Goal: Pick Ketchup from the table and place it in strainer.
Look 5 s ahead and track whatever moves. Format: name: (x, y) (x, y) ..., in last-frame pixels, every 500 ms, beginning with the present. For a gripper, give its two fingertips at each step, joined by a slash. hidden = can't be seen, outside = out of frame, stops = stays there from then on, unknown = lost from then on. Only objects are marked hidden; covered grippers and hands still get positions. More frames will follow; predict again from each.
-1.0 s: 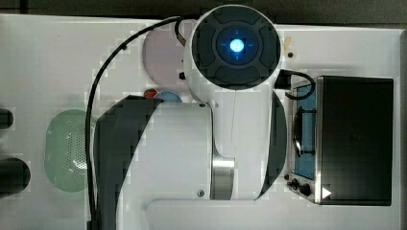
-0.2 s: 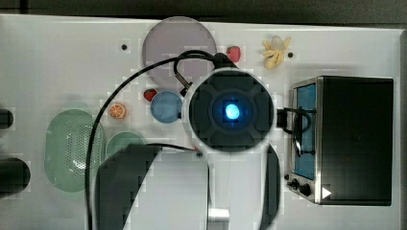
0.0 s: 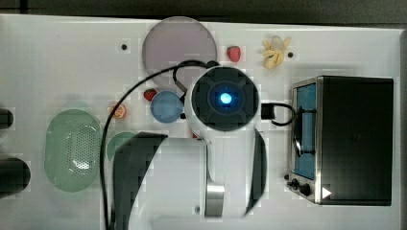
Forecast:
red ketchup bottle: (198, 129) hidden (198, 129) (198, 129) (198, 129) (200, 127) (191, 124) (146, 123) (103, 128) (63, 146) (73, 149)
gripper: (221, 137)/(193, 112) (218, 147)/(187, 141) (217, 139)/(188, 141) (214, 137)/(189, 142) (210, 140)/(186, 145) (209, 134)/(191, 137) (214, 139)/(194, 143) (180, 118)/(155, 123) (99, 148)/(75, 152) (59, 163)/(34, 164) (79, 170)/(51, 167)

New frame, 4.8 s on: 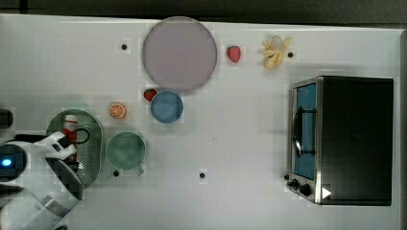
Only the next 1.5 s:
red ketchup bottle: (69, 149) (79, 150) (78, 156) hidden
gripper: (69, 167)/(46, 166) (85, 165)/(57, 161) (82, 153)/(49, 137) (135, 142)/(101, 115)

